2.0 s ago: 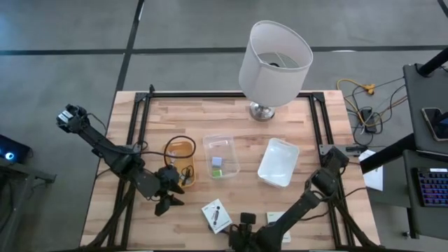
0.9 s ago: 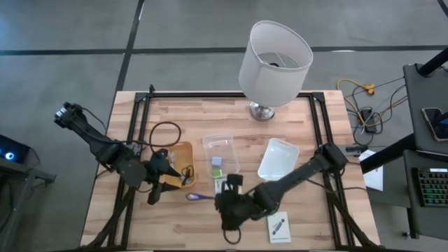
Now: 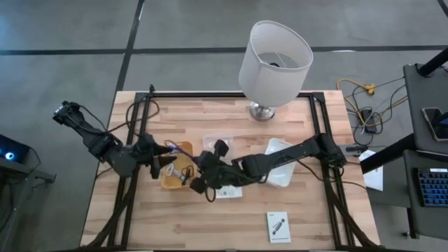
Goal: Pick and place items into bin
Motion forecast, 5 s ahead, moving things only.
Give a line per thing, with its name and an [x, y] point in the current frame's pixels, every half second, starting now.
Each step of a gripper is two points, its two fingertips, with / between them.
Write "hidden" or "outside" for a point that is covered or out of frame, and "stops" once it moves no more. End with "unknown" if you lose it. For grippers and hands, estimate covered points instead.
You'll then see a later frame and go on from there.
purple bundled cable: [181, 150] [191, 138] [182, 129] [173, 139] [172, 142] [168, 152] [166, 161] [169, 165] [172, 170] stops
robot's left gripper: [172, 150]/[175, 156] [172, 144]/[175, 151] [174, 140]/[177, 144] [177, 135]/[179, 139] [180, 137]/[181, 138] [179, 146]/[179, 146] [173, 160]/[174, 161] [174, 156]/[179, 159] [165, 157]/[170, 163] [154, 181]/[154, 181] [157, 176]/[157, 176]
robot's right gripper: [193, 158]/[193, 158] [204, 146]/[205, 146] [196, 139]/[196, 138] [184, 148]/[184, 148] [185, 149]/[185, 149] [200, 164]/[204, 157] [202, 162]/[207, 154] [222, 172]/[226, 163] [244, 183]/[249, 174] [253, 188]/[257, 181] [252, 185]/[255, 181]

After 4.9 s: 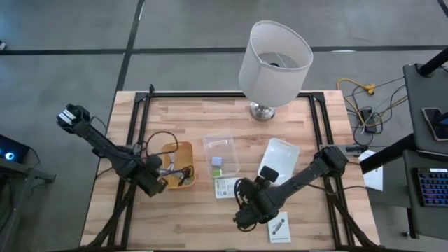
purple bundled cable: [173, 172] [178, 167] [177, 167] [179, 164] [181, 165] [183, 167] [184, 169] [185, 170] stops
robot's left gripper: [156, 179]/[156, 179] [166, 156]/[166, 156] [162, 170]/[162, 170] [167, 167]/[167, 167] [174, 156]/[174, 156] [186, 165]/[186, 165] [190, 175]/[190, 175] [195, 169]/[195, 170] [220, 185]/[220, 188] [252, 210]/[252, 210] [264, 223]/[264, 223]
robot's right gripper: [253, 185]/[255, 181] [252, 182]/[254, 179] [252, 181]/[254, 178] [252, 180]/[253, 178] [251, 180]/[253, 178] [251, 179]/[253, 177] [251, 178]/[253, 176] [266, 205]/[267, 202] [296, 230]/[299, 229] [304, 230]/[304, 230] [301, 234]/[301, 234]

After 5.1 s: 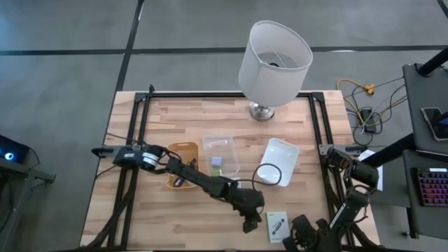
white product box: [279, 227] [260, 223] [255, 223] [253, 224] [255, 226] [255, 226] [248, 228] [246, 226] [249, 223] stops
robot's left gripper: [262, 222]/[262, 222] [253, 220]/[253, 220] [244, 220]/[244, 220] [244, 219]/[244, 219] [250, 223]/[250, 223] [247, 222]/[247, 222] [240, 220]/[240, 220] [245, 221]/[245, 221] stops
robot's right gripper: [298, 232]/[298, 232] [273, 223]/[273, 223] [268, 222]/[268, 222] [255, 224]/[255, 224] [273, 227]/[273, 227] [268, 228]/[268, 228] [259, 226]/[259, 226] [244, 221]/[244, 221] [255, 215]/[255, 215] [255, 218]/[254, 209] [256, 221]/[255, 211]

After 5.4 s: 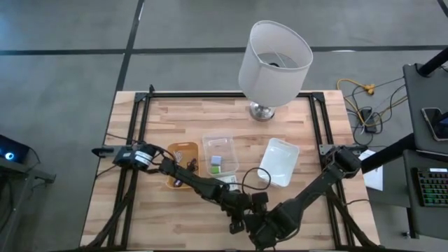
white product box: [224, 186] [224, 186] [224, 186] hidden hidden [224, 186] [224, 186] [224, 186] [224, 186] [224, 187] [230, 193]
white product box: [250, 220] [250, 220] [251, 220] [266, 200] [279, 174] [280, 158] [277, 163] stops
robot's left gripper: [246, 222]/[246, 222] [246, 221]/[246, 221] [246, 221]/[246, 221] [248, 203]/[248, 203] [235, 179]/[235, 179] [231, 178]/[231, 178] [231, 176]/[231, 176] [222, 177]/[222, 177] [195, 173]/[195, 173] [189, 176]/[189, 176] [189, 174]/[189, 174]
robot's right gripper: [255, 223]/[253, 213] [254, 225]/[252, 216] [256, 223]/[256, 222] [283, 219]/[283, 217] [290, 182]/[292, 182] [273, 166]/[274, 166] [280, 168]/[286, 169] [258, 199]/[260, 190] [233, 195]/[233, 195] [227, 186]/[227, 186] [237, 202]/[237, 202]

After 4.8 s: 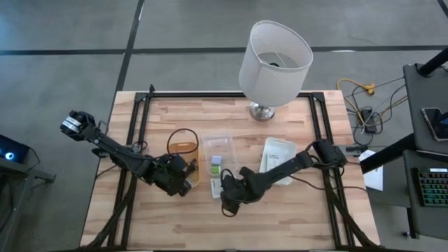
white product box: [224, 187] [232, 196] [234, 200] [234, 200] [234, 200] [233, 200] [233, 198] [232, 195] [230, 196] [230, 203] [230, 206]
robot's left gripper: [189, 175]/[189, 175] [189, 174]/[189, 174] [202, 181]/[202, 181] [213, 206]/[213, 206] [221, 225]/[221, 225] [222, 216]/[222, 216] [232, 212]/[232, 212] [232, 209]/[232, 209] [229, 207]/[229, 207] [230, 204]/[230, 204] [228, 214]/[228, 214]
robot's right gripper: [233, 190]/[233, 190] [241, 214]/[241, 214] [250, 204]/[250, 204] [252, 205]/[252, 205] [247, 199]/[247, 199] [242, 198]/[242, 198] [244, 195]/[244, 195] [245, 187]/[245, 187] [246, 185]/[246, 185] [239, 193]/[239, 193] [239, 194]/[239, 194]

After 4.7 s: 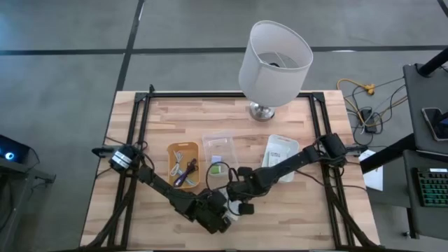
white product box: [230, 206] [230, 207] [229, 208] [230, 209] [230, 208] [232, 209] [226, 213] [224, 215] [224, 216] [224, 215] [222, 211]
robot's left gripper: [228, 210]/[228, 210] [226, 215]/[226, 215] [221, 218]/[221, 218] [223, 218]/[223, 218] [222, 219]/[222, 219] [225, 217]/[225, 217] [225, 218]/[225, 218] [225, 217]/[225, 217] [227, 220]/[227, 220] [228, 224]/[228, 224] [226, 226]/[226, 226]
robot's right gripper: [239, 193]/[239, 193] [239, 196]/[239, 196] [238, 197]/[238, 197] [236, 204]/[236, 204] [241, 194]/[241, 194] [240, 203]/[240, 203] [228, 209]/[228, 209] [233, 211]/[233, 211] [242, 223]/[244, 214] [231, 229]/[235, 218] [224, 230]/[228, 220]

